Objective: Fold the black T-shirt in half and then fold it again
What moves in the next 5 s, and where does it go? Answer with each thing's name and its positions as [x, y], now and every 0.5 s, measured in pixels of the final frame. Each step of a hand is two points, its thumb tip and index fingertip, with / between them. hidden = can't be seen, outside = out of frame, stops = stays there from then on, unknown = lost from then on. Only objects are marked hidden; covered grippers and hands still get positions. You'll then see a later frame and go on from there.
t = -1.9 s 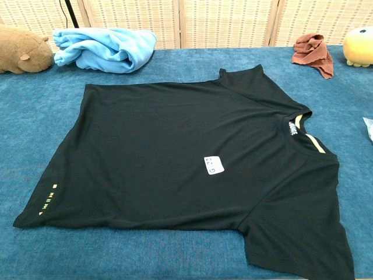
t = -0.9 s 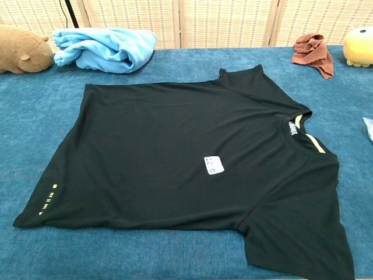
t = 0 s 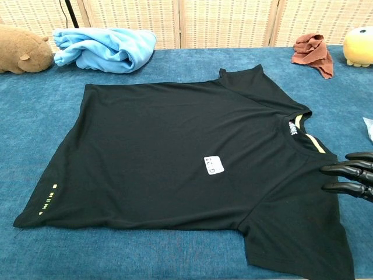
left robot hand: outside outside outside outside outside outside outside outside [0, 201]/[36, 130] [2, 224]/[50, 149] [19, 224]/[67, 166]
right robot hand: [372, 260]/[322, 188] [372, 265]/[311, 193] [368, 267]/[296, 197] [352, 256]/[287, 191] [342, 250]/[284, 196] [333, 242]/[286, 206] [325, 227]/[302, 218] [322, 213]/[313, 219] [323, 213]/[313, 219] [324, 213]/[314, 219] [326, 214]/[315, 219]

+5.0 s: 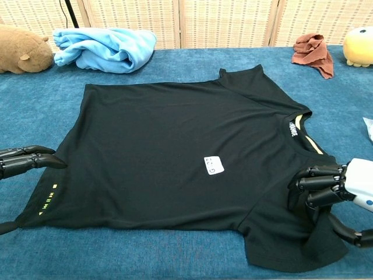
black T-shirt: [195, 162] [195, 162] [195, 162] [195, 162] [196, 161] [196, 161] [196, 160] [198, 156] [196, 144] [194, 125] [195, 113]
left robot hand: [19, 224]/[67, 166] [27, 227]/[73, 169] [36, 236]/[82, 173] [45, 228]/[87, 169] [50, 211]/[89, 155] [51, 206]/[76, 183] [53, 196]/[65, 190] [54, 175]/[61, 169] [59, 144]/[65, 139] [69, 109]/[75, 105] [79, 85]/[84, 81]
right robot hand: [326, 214]/[315, 219] [327, 212]/[315, 218] [327, 212]/[315, 218] [329, 208]/[316, 214] [329, 208]/[316, 214] [329, 208]/[316, 213] [329, 207]/[316, 212] [328, 201]/[315, 207] [330, 146]/[315, 152] [311, 96]/[295, 92] [299, 62]/[286, 53]

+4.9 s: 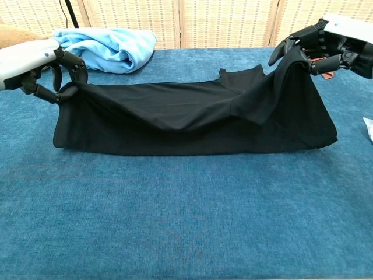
black T-shirt: [195, 114] [194, 110] [193, 106] [194, 104] [195, 102] [196, 102] [195, 106] stops
left robot hand: [77, 88]/[82, 84] [86, 72]/[90, 68] [91, 65]/[94, 60] [98, 66]/[101, 61] [103, 68]/[106, 63] [104, 68]/[109, 60] [101, 63]/[108, 30] [103, 66]/[111, 32] [101, 73]/[114, 36] [98, 83]/[118, 44] [108, 99]/[136, 53]
right robot hand: [302, 64]/[289, 55] [283, 54]/[274, 44] [272, 43]/[263, 35] [271, 41]/[263, 34] [271, 40]/[264, 34] [272, 43]/[263, 36] [270, 50]/[266, 23] [273, 51]/[275, 9] [287, 46]/[297, 5] [308, 58]/[310, 11] [325, 78]/[309, 24]

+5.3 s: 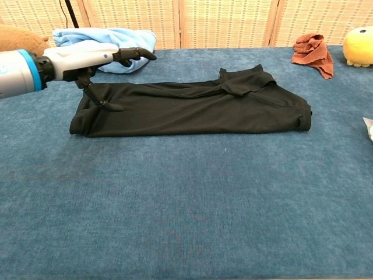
black T-shirt: [194, 107] [194, 107] [194, 107] [194, 107] [194, 107] [194, 107] [194, 107] [194, 107] [187, 107] [171, 108] [166, 108]
left robot hand: [124, 109]/[156, 58] [123, 115]/[156, 66] [91, 120]/[123, 71] [72, 134]/[105, 89] [78, 138]/[109, 94] [83, 134]/[114, 92] [84, 129]/[106, 101] [83, 122]/[97, 108] [68, 116]/[79, 109] [42, 112]/[52, 106] [46, 102]/[56, 96]

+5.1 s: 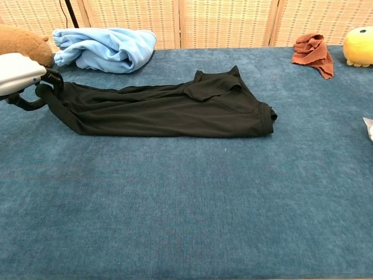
black T-shirt: [166, 108] [177, 107] [192, 105] [201, 106] [203, 107] stops
left robot hand: [47, 100]/[57, 94] [95, 76]/[107, 69] [155, 72]/[170, 66] [200, 76]/[215, 70] [192, 81]/[219, 58] [152, 94]/[193, 49] [112, 127]/[150, 99] [123, 135]/[158, 110] [129, 134]/[161, 111] [140, 133]/[168, 112] [148, 130]/[166, 114]

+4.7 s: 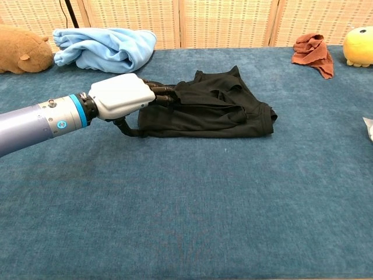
black T-shirt: [203, 108] [203, 108] [202, 107] [174, 114] [128, 123] stops
left robot hand: [145, 132]/[171, 112] [150, 128]/[163, 116] [140, 127]/[150, 118] [102, 130]/[111, 121] [51, 136]/[61, 127] [56, 129]/[89, 90] [77, 122]/[117, 82] [91, 117]/[124, 91] [98, 110]/[115, 98] [106, 98]/[116, 91] [126, 90]/[135, 85]

